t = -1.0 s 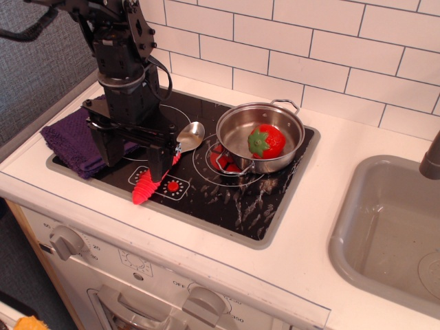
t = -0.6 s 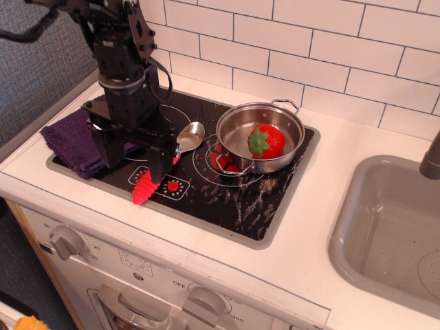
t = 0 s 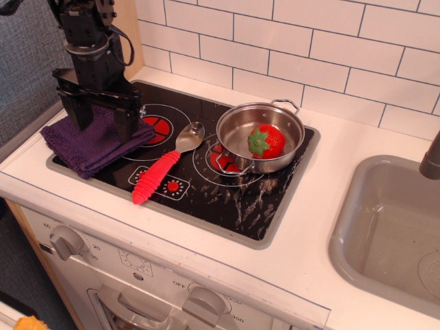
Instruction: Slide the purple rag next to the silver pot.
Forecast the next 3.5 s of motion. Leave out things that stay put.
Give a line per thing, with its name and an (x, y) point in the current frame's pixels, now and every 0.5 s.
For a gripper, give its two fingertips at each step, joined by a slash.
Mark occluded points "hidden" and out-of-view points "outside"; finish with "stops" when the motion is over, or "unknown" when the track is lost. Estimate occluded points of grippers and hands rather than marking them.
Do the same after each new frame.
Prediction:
purple rag: (96, 135) (99, 129) (102, 122) (114, 112) (126, 105) (179, 103) (190, 110) (187, 116)
spoon with red handle: (168, 160) (168, 160) (168, 160) (168, 160) (168, 160) (175, 165) (174, 170) (172, 178)
black robot gripper: (82, 129)/(125, 142) (84, 124)/(124, 135) (85, 119)/(122, 129) (99, 110)/(137, 114) (114, 101)/(152, 104) (170, 99)/(207, 106) (180, 105)/(218, 113) (170, 99)/(212, 109)

